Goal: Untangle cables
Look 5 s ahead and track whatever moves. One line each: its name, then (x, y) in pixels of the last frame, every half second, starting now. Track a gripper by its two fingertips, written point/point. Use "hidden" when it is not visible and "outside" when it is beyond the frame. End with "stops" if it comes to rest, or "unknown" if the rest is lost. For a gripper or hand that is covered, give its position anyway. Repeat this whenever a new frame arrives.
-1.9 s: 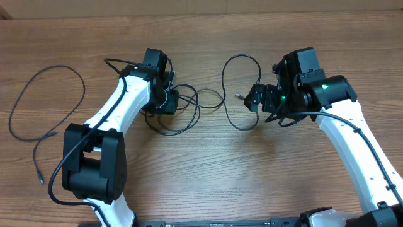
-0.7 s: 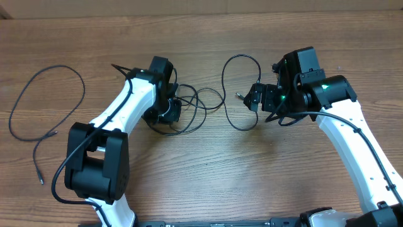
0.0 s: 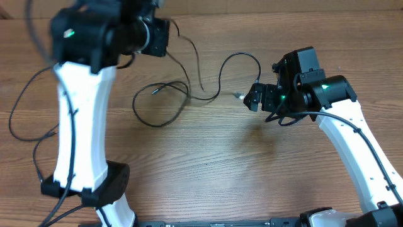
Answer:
thin black cable with silver plug: (188, 61) (150, 43) (58, 88) (35, 131) (30, 137) stops
robot's left gripper: (162, 35)/(162, 35) (121, 13)/(121, 13) outside outside (74, 45)/(111, 33) (151, 71)/(177, 68) (174, 99)/(196, 94) (189, 103)/(189, 103) (173, 67)/(184, 65) (171, 84)/(188, 81) (178, 102)/(195, 99)

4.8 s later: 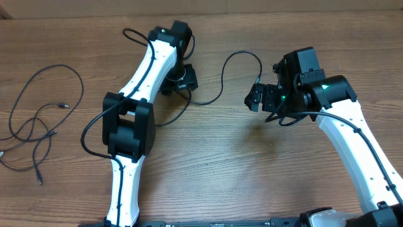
thicker black cable: (192, 93) (194, 95) (182, 82) (82, 75) (50, 100) (49, 106) stops
robot's left gripper: (173, 95)/(192, 91) (189, 105)/(189, 105) (165, 69)/(165, 69) (37, 54)/(37, 53) outside (8, 80)/(31, 55) (84, 80)/(119, 67) (108, 116)/(143, 110) (89, 135)/(129, 131) (86, 161)/(127, 155) (87, 168)/(128, 161)
robot's right gripper: (248, 102)/(277, 107) (248, 102)/(277, 107) (248, 103)/(278, 108) (248, 103)/(278, 108) (248, 103)/(278, 108) (246, 93)/(275, 98) (251, 86)/(282, 90) (265, 110)/(298, 114) (271, 126)/(303, 129) (277, 132)/(310, 133) (277, 132)/(310, 132)

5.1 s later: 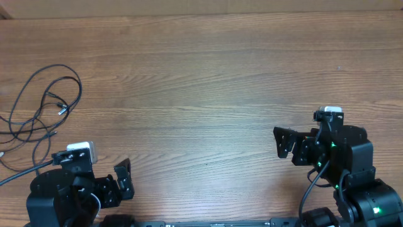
robot's left gripper: (87, 168)/(128, 162) (87, 168)/(128, 162) (88, 168)/(128, 162) (88, 168)/(128, 162) (88, 168)/(128, 162) (88, 168)/(128, 162) (88, 168)/(128, 162) (88, 161)/(128, 155) (102, 140)/(138, 138) (107, 127)/(142, 128) (114, 133)/(146, 133)
robot's right gripper: (277, 130)/(310, 130) (277, 123)/(311, 123) (292, 113)/(325, 112) (296, 120)/(328, 116) (290, 126)/(320, 126) stops

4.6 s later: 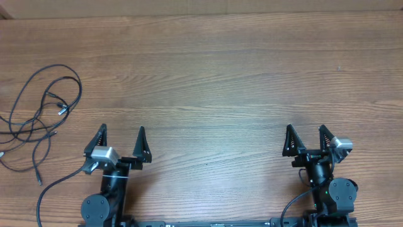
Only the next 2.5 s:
robot's left gripper: (106, 125)/(141, 127) (114, 133)/(146, 134) stops

